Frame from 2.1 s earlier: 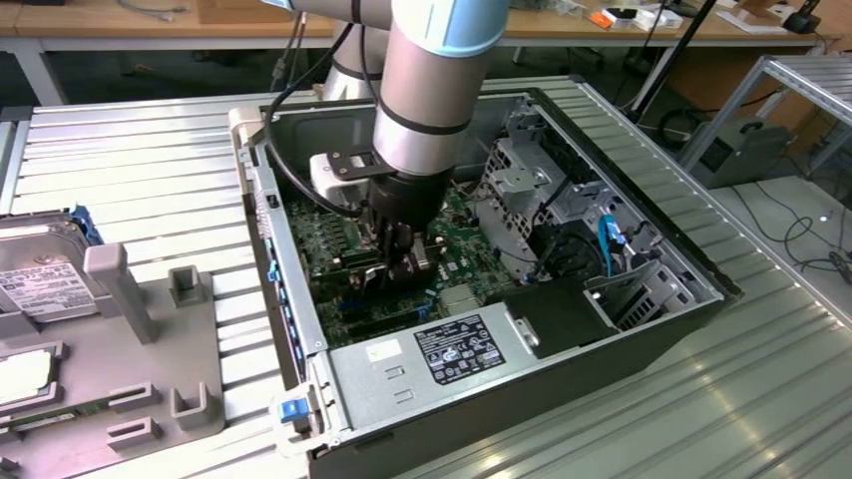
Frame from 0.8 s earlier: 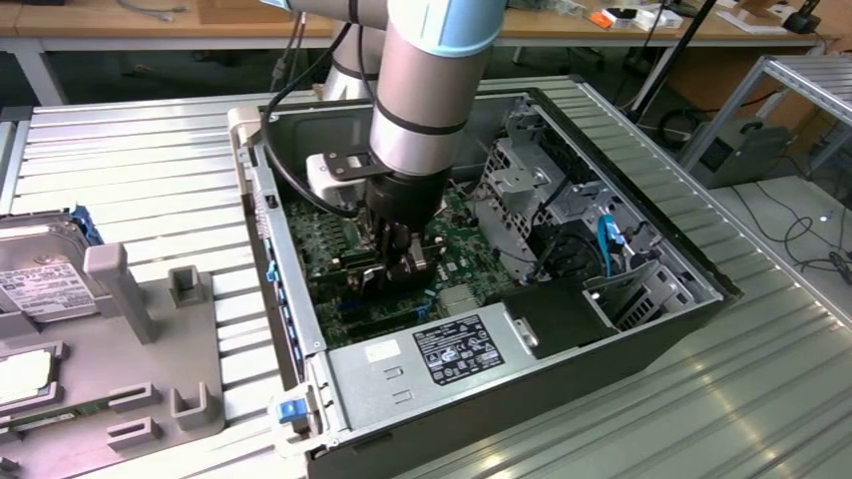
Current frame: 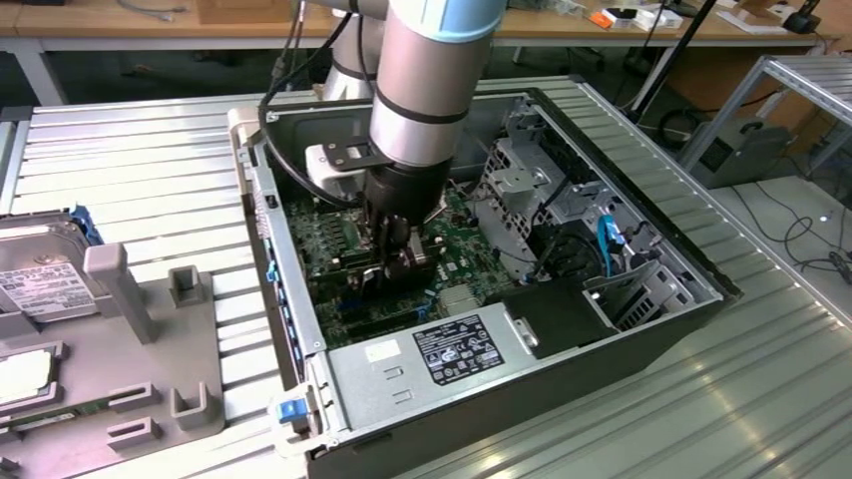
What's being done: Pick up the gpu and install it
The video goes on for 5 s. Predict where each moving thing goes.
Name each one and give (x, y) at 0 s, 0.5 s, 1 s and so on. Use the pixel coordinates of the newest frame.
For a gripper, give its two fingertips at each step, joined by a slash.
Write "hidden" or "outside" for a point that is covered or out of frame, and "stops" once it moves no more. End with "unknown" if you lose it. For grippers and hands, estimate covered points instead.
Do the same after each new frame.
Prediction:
gripper: (379, 262)/(387, 278) (380, 249)/(381, 251) (372, 251)/(373, 252) (371, 253)/(371, 253) (353, 260)/(353, 261) (349, 267)/(349, 267) (346, 269)/(347, 269) (343, 273)/(343, 273) (343, 275)/(343, 275) (343, 275)/(343, 276) (343, 268)/(343, 268)

